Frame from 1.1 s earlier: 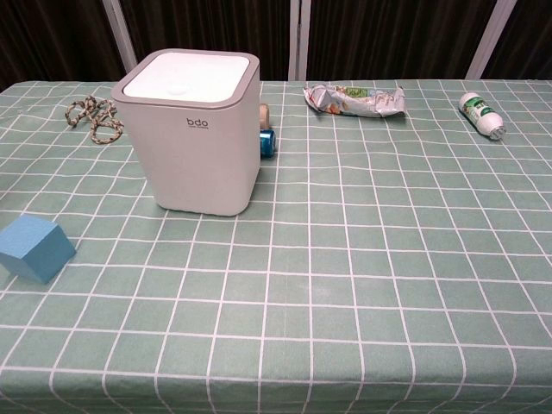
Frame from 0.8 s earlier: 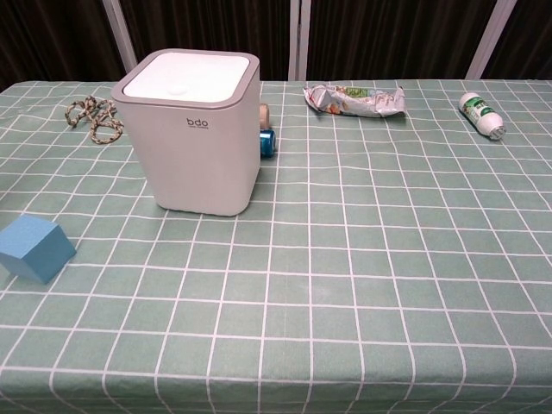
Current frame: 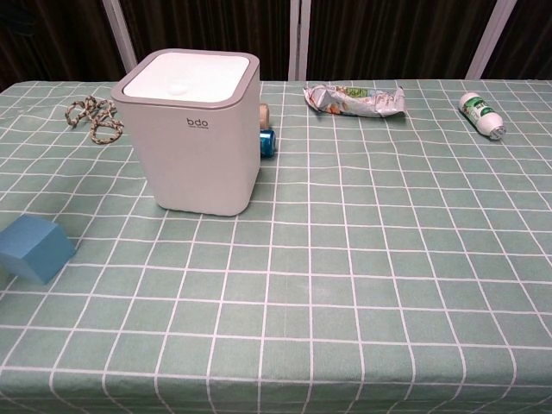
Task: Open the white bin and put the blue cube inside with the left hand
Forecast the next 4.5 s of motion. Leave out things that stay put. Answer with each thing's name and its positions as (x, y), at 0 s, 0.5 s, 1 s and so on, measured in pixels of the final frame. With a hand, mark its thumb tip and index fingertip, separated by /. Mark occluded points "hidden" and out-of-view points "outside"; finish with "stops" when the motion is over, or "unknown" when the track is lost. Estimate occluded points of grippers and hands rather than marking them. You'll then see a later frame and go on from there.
white bin lid: (187, 76) (187, 76) (187, 60) (193, 32) (200, 34) stops
blue cube: (34, 248) (34, 248) (34, 248) (34, 248) (34, 248) (33, 250) (32, 253) (7, 192) (76, 32) hidden
left robot hand: (0, 142)/(33, 21) (101, 155)/(161, 38) (102, 155)/(158, 45) (60, 116)/(102, 0) outside (4, 279)/(40, 203) (16, 274)/(46, 224) (0, 211)/(7, 161) outside (141, 43)/(177, 0)

